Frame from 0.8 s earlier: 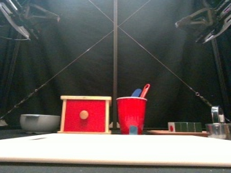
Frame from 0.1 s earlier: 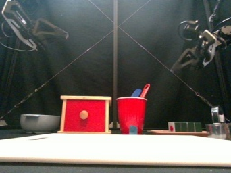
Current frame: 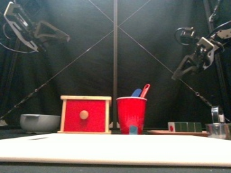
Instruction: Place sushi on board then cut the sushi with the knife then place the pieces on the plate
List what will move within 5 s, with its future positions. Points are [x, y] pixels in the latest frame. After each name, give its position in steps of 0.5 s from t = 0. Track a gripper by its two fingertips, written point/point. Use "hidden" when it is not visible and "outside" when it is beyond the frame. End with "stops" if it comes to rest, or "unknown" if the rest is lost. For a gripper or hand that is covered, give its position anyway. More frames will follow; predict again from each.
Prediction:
green toy sushi roll: [184, 127] [184, 127] [184, 127] [184, 127] [184, 127] [184, 124] [183, 112] [181, 102] [178, 107] [169, 113] [156, 111]
robot's left gripper: [62, 38]/[62, 38] [64, 45]/[64, 45] [64, 45]/[64, 45] [63, 48]/[63, 48] [63, 48]/[63, 48] [63, 49]/[63, 48] [63, 49]/[63, 49] [63, 49]/[63, 48] [63, 49]/[63, 49] stops
robot's right gripper: [172, 77]/[172, 77] [176, 94]/[174, 96] [179, 111]/[176, 109] [181, 124]/[176, 121] [182, 129]/[177, 126] [182, 131]/[178, 129] [181, 108]/[178, 111] [172, 95]/[175, 104] [172, 101]/[180, 113] [158, 104]/[170, 115] [140, 101]/[159, 110]

